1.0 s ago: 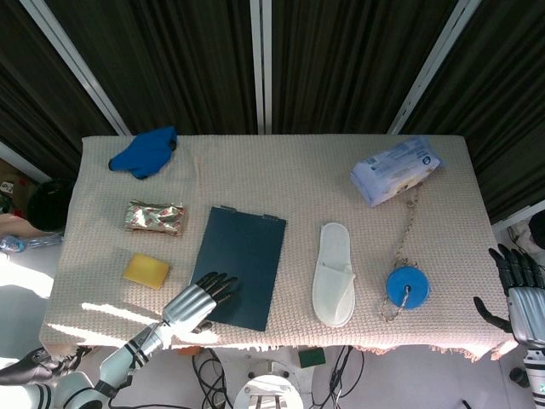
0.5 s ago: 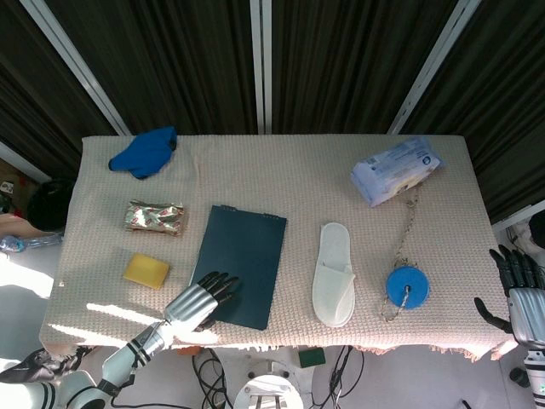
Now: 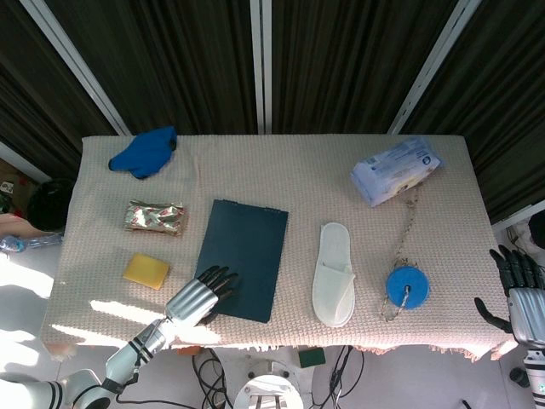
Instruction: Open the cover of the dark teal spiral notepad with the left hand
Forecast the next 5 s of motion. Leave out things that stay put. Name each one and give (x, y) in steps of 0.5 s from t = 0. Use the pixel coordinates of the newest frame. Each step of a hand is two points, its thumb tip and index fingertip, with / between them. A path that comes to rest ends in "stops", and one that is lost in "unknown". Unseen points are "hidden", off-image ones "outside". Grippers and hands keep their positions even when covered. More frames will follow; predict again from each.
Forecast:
dark teal spiral notepad: (240, 260) (242, 251) (244, 246) (249, 239) (254, 229) (254, 227) (250, 240) (234, 269) (226, 281) (234, 262) (240, 240)
left robot hand: (217, 313)/(233, 291) (215, 302)/(229, 282) (217, 295)/(227, 276) (227, 287)/(233, 268) (236, 272)/(241, 255) (232, 258)/(238, 243) (224, 272)/(230, 258) (202, 299)/(208, 284) (208, 278)/(211, 266) (245, 204)/(248, 190) (254, 147)/(249, 128)
right robot hand: (476, 298)/(490, 250) (476, 298)/(490, 250) (476, 298)/(491, 250) (478, 298)/(493, 250) (481, 297)/(496, 250) (482, 297)/(498, 250) (481, 297)/(496, 250) (477, 298)/(491, 250) (474, 297)/(488, 249) (483, 294)/(498, 246) (486, 291)/(503, 245)

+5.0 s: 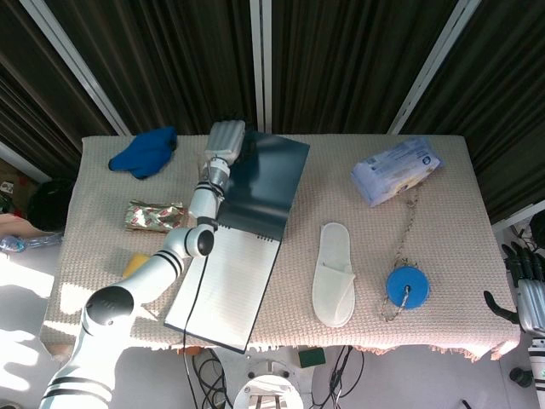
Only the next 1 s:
left robot hand: (254, 147)/(249, 128) (258, 146)/(250, 95) (234, 216)/(238, 163)
right robot hand: (486, 291)/(503, 245) (480, 291)/(496, 245) (475, 289)/(490, 243)

